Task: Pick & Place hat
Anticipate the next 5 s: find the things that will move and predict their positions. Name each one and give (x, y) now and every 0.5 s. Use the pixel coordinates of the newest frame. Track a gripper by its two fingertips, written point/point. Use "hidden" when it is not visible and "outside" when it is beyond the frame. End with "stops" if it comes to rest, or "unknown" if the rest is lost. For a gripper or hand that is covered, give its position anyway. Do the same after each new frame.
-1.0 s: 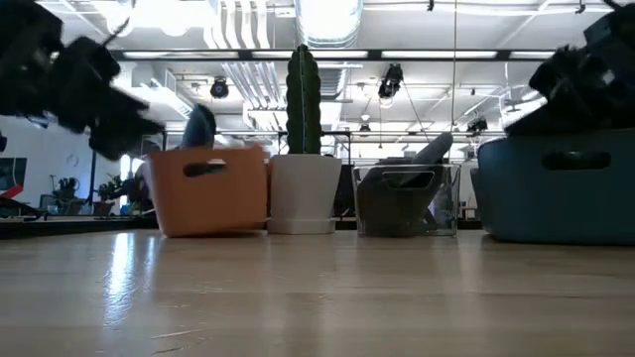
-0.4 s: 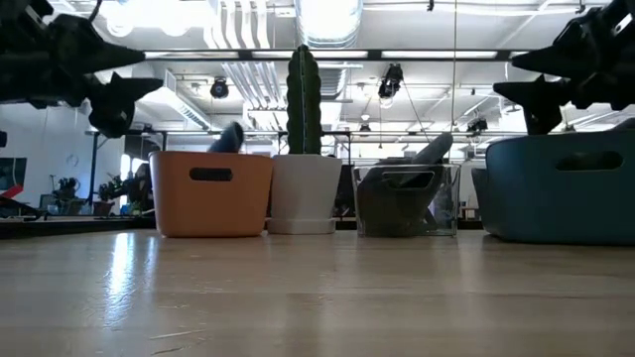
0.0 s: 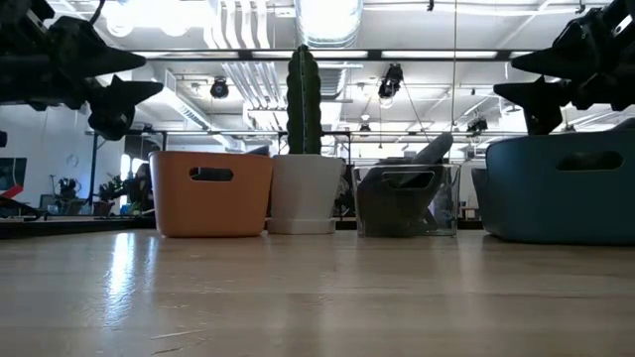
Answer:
robot's left gripper: (155, 89)/(141, 66) (155, 90)/(140, 67) (155, 92)/(140, 70) (157, 94)/(141, 84) (157, 91)/(143, 76) stops
robot's right gripper: (510, 66)/(494, 89) (510, 67)/(494, 90) (510, 67)/(494, 90) (510, 68)/(494, 91) (510, 68)/(494, 91) (510, 68)/(494, 91) (517, 60)/(497, 79) (528, 71)/(504, 83) (524, 71)/(502, 88) stops

